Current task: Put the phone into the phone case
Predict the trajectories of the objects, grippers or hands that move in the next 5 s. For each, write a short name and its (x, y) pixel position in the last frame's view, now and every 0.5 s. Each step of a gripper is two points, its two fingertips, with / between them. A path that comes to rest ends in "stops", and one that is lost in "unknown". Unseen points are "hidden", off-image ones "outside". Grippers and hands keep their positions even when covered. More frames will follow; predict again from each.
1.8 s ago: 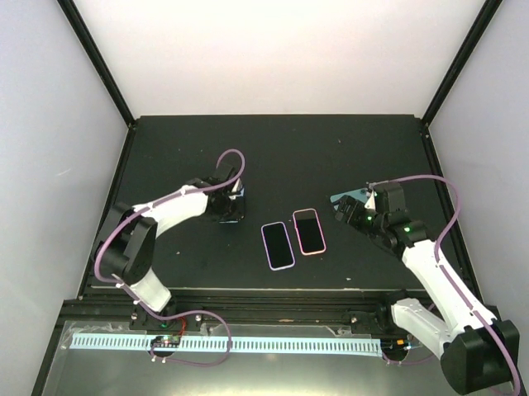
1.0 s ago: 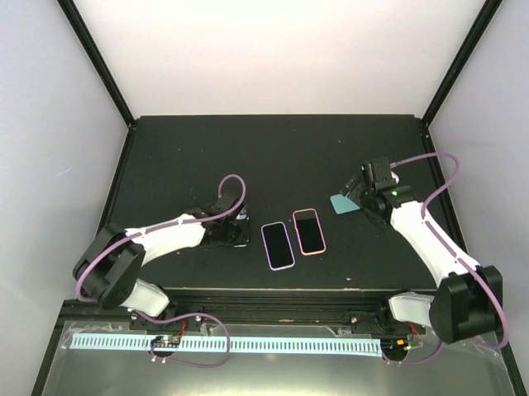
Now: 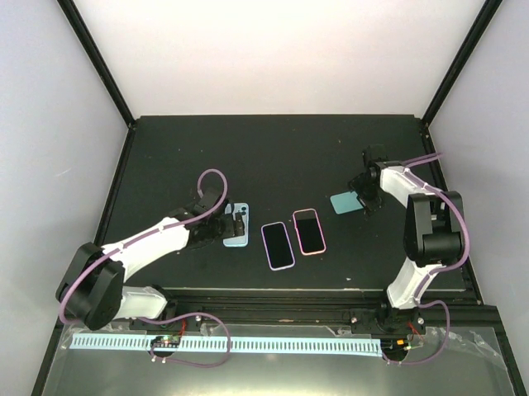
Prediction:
teal phone: (352, 200) (352, 200) (352, 200) (352, 200) (353, 202) (351, 201) (351, 201) (351, 201) (352, 202) (350, 205) (347, 211)
robot's left gripper: (215, 232)/(243, 226) (214, 232)/(242, 227) (216, 234)/(243, 230) (224, 231)/(250, 226) (226, 236)/(251, 230) (223, 234)/(247, 228) (222, 234)/(246, 228) (220, 234)/(245, 228) (218, 233)/(243, 228) (216, 232)/(242, 226) (214, 234)/(239, 228)
robot's right gripper: (353, 192)/(367, 209) (350, 187)/(363, 206) (351, 190)/(363, 209) (351, 192)/(361, 210) (352, 194)/(362, 210) (354, 205)/(368, 220) (349, 189)/(363, 208) (348, 193)/(361, 214) (349, 194)/(360, 213) (347, 196)/(358, 213) (342, 201)/(355, 217)

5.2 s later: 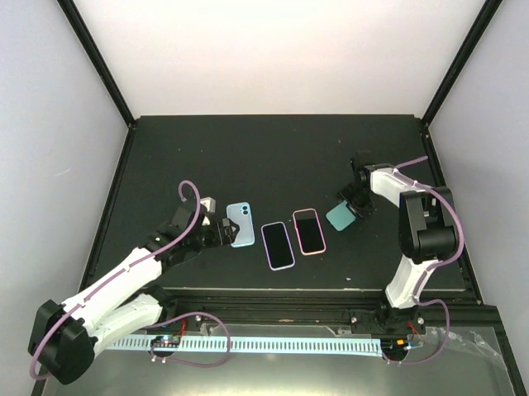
teal phone: (346, 213) (341, 218) (308, 207) (279, 193) (266, 196) (261, 201) (255, 207) (251, 212) (249, 216) (247, 217) (244, 219)
robot's left gripper: (215, 233)/(239, 228) (225, 234)/(245, 230) (237, 224)/(254, 221) (259, 220)/(263, 219) (263, 216)/(261, 217) (263, 217)/(261, 215) (260, 221)/(263, 219) (246, 228)/(258, 226) (243, 230)/(257, 228) (241, 231)/(256, 229) (234, 234)/(254, 231)
robot's right gripper: (341, 203)/(355, 219) (332, 208)/(348, 221) (301, 204)/(315, 209) (274, 191)/(280, 195) (264, 194)/(266, 198) (259, 198)/(260, 202) (258, 198)/(263, 204) (259, 197)/(266, 200) (254, 207)/(260, 210) (254, 210)/(255, 211) (251, 213)/(252, 213)

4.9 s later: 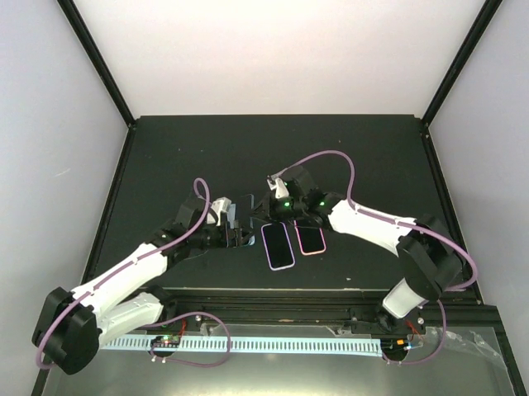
robot's left gripper: (236, 234)/(254, 232) (224, 229)/(246, 223) (213, 227)/(232, 217) (220, 225)/(237, 215) (229, 222)/(242, 214) (230, 225)/(242, 218) (228, 233)/(238, 227) (223, 239)/(232, 233) (225, 241)/(233, 236) stops
robot's right gripper: (251, 213)/(252, 213) (254, 209)/(254, 209) (248, 209)/(249, 209) (245, 211)/(245, 211) (248, 216)/(248, 217) (249, 218)/(249, 218) (248, 220)/(249, 221) (247, 216)/(255, 218) (245, 216)/(258, 219) (242, 220)/(256, 223) (237, 222)/(250, 226)

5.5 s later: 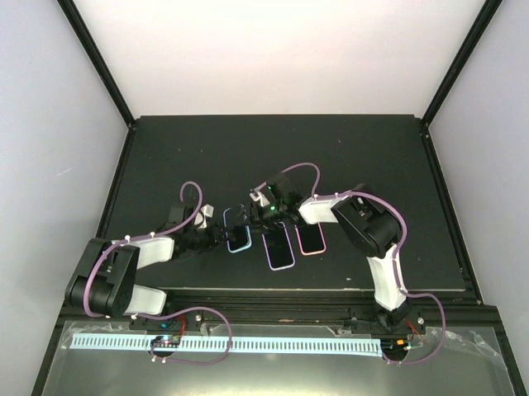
light blue phone case: (238, 230) (237, 229) (238, 230) (240, 229) (240, 223) (239, 217) (238, 216) (239, 217) (241, 221) (243, 227) (245, 230)
teal phone: (236, 228) (236, 229) (238, 230) (240, 229) (240, 223) (239, 217) (238, 216) (239, 217) (241, 221) (243, 227) (245, 229)
robot's left gripper: (227, 239)/(234, 235) (227, 240)/(234, 235) (226, 240)/(234, 235) (226, 240)/(234, 235) (230, 239)/(239, 232) (237, 225)/(238, 223) (236, 222)/(237, 221) (236, 222)/(236, 221) (236, 225)/(237, 224) (241, 236)/(241, 235) (243, 236)/(243, 235)
robot's right gripper: (233, 223)/(243, 229) (237, 227)/(241, 230) (241, 230)/(243, 231) (244, 228)/(245, 228) (247, 223)/(248, 224) (245, 217)/(246, 218) (250, 228)/(254, 230) (251, 234)/(251, 234) (253, 228)/(259, 230) (253, 213)/(262, 215) (257, 208)/(258, 209)

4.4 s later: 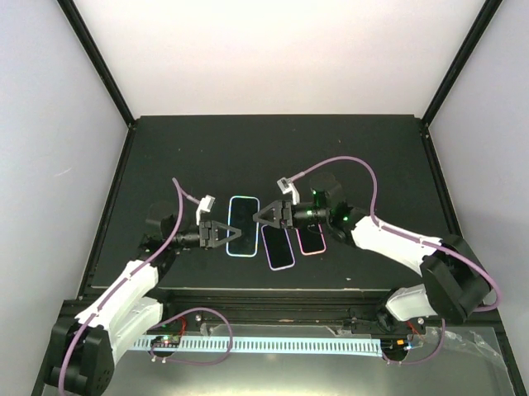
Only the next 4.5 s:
robot's left gripper: (240, 233)/(240, 233) (242, 237)/(243, 237) (243, 237)/(243, 237) (242, 237)/(243, 236) (240, 236)/(242, 235) (235, 230)/(238, 228) (232, 230)/(238, 226) (222, 228)/(235, 220) (210, 212)/(230, 206) (198, 193)/(218, 197)
robot's right gripper: (254, 217)/(263, 219) (255, 210)/(257, 211) (259, 211)/(260, 211) (260, 209)/(261, 210) (259, 209)/(268, 212) (265, 211)/(279, 212) (270, 212)/(286, 212) (273, 213)/(290, 212) (298, 202)/(319, 201) (321, 191)/(345, 191)

